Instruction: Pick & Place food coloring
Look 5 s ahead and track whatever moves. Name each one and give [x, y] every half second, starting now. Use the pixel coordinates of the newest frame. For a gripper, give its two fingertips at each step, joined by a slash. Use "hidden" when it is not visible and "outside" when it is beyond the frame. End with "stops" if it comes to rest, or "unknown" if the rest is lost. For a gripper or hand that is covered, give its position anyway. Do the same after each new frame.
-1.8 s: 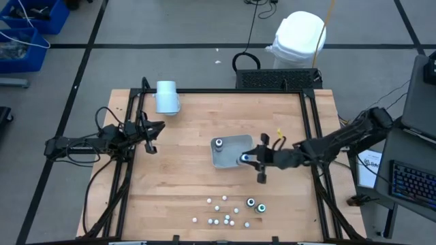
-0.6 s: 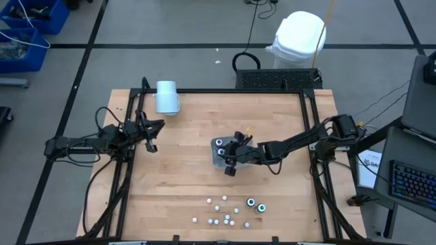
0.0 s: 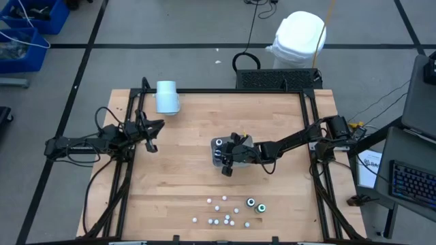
robot's right gripper: [215, 155]/[217, 150] [215, 155]/[217, 149] [215, 156]/[218, 147] [220, 156]/[221, 147] [241, 154]/[241, 153] [258, 149]/[258, 149] [262, 148]/[262, 148] [266, 145]/[266, 145] stops

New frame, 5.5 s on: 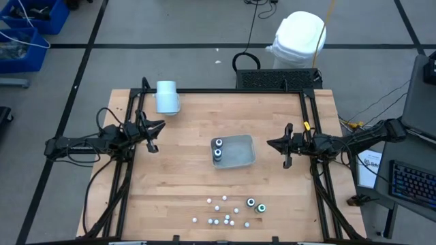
robot's right gripper: [267, 143]/[267, 143] [267, 143]/[267, 143] [267, 143]/[267, 143] [267, 142]/[267, 142] [268, 142]/[268, 142] [269, 165]/[269, 165] [269, 199]/[268, 192] [265, 214]/[262, 200] [261, 216]/[258, 203] [261, 217]/[259, 206] [260, 213]/[258, 204]

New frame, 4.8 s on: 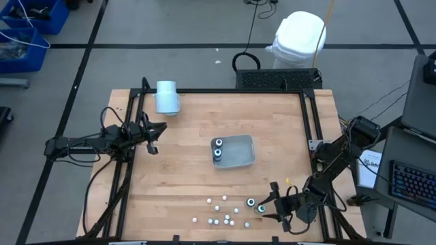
green food coloring bottle: [260, 208] [259, 206] [260, 207] [252, 184] [244, 162] [235, 149] [229, 145] stops
robot's right gripper: [261, 216]/[259, 206] [259, 210]/[257, 202] [260, 210]/[259, 205] [265, 182]/[265, 176] [247, 158]/[247, 153] [230, 149]/[231, 144] [227, 143]/[228, 138] [225, 143]/[227, 139] [224, 143]/[226, 137] [223, 142]/[226, 133] [242, 151]/[242, 147]

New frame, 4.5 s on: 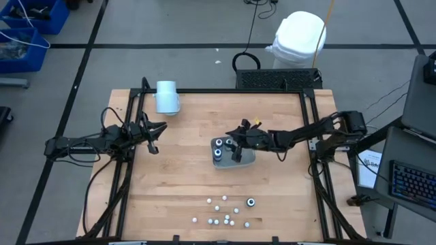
robot's left gripper: [167, 122]/[168, 125] [167, 123]/[168, 125] [167, 122]/[168, 125] [167, 122]/[168, 125] [167, 122]/[168, 125] [170, 126]/[171, 129] [176, 133]/[176, 133] [215, 150]/[215, 151] [249, 181]/[249, 191] [253, 193]/[252, 208] [254, 195]/[252, 209]
robot's right gripper: [223, 142]/[226, 133] [242, 151]/[242, 147] [266, 153]/[266, 152] [269, 149]/[269, 149] [268, 150]/[268, 150] [268, 152]/[268, 152] [270, 149]/[270, 149] stops

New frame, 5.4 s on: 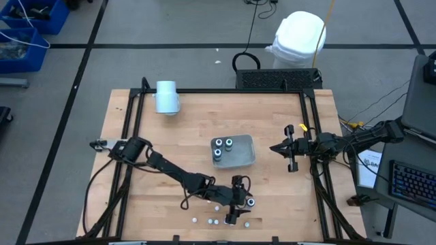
black food coloring bottle: [250, 203] [250, 203] [250, 203] [251, 203] [245, 190] [236, 174] [233, 163] [232, 161] stops
robot's left gripper: [254, 197]/[252, 211] [254, 196]/[252, 209] [253, 199]/[251, 208] [254, 200]/[253, 206] [251, 188]/[251, 195] [236, 170]/[239, 176] [233, 157]/[237, 161] [233, 155]/[237, 159] stops

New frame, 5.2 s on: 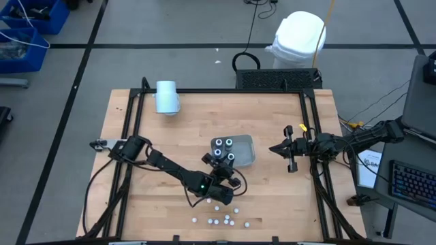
black food coloring bottle: [230, 159] [231, 157] [231, 156] [232, 156] [240, 156] stops
robot's left gripper: [230, 153]/[234, 157] [228, 152]/[232, 155] [229, 152]/[234, 156] [230, 153]/[235, 158] [229, 154]/[238, 164] [230, 159]/[238, 169] [230, 166]/[238, 177] [234, 167]/[241, 178] stops

